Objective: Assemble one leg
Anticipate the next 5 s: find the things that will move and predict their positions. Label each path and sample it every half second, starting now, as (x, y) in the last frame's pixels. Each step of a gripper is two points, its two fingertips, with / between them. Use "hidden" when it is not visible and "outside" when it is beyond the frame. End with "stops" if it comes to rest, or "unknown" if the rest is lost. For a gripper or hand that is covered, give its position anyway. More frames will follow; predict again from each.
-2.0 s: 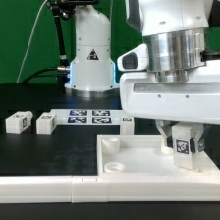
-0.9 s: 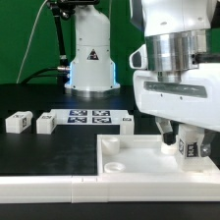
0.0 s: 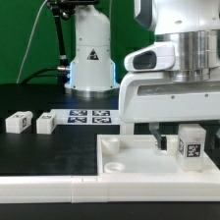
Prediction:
white table leg with tags: (191, 148) (188, 147) (187, 147) (186, 148) (188, 148) (190, 148) (190, 148) (190, 148) (191, 148) (189, 148) (188, 148)
gripper: (168, 149)/(213, 146) (176, 149)/(200, 146) (179, 149)/(198, 148) (180, 148)/(198, 150) (186, 146)/(197, 151) (189, 146)/(197, 152) (179, 144)/(209, 153) (174, 147)/(217, 149) (167, 150)/(210, 147) (178, 150)/(200, 148) (180, 149)/(199, 149)

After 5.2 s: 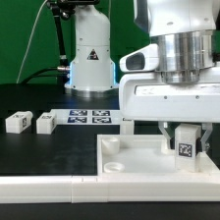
white table leg with tags: (188, 148) (187, 148) (190, 148) (190, 148) (191, 148) (191, 148) (191, 148) (189, 148) (181, 148) (171, 147) (161, 146)
white square tabletop: (149, 158) (149, 158) (149, 158) (149, 158) (149, 158) (149, 158) (149, 158) (148, 158) (144, 157) (138, 155) (133, 153)
gripper: (180, 148)/(198, 150) (182, 147)/(195, 151) (187, 146)/(193, 152) (180, 144)/(203, 154) (172, 146)/(212, 151) (169, 149)/(214, 149) (164, 152)/(206, 147) (164, 152)/(204, 147) (175, 149)/(193, 148) (170, 147)/(188, 149) (150, 145)/(165, 150)

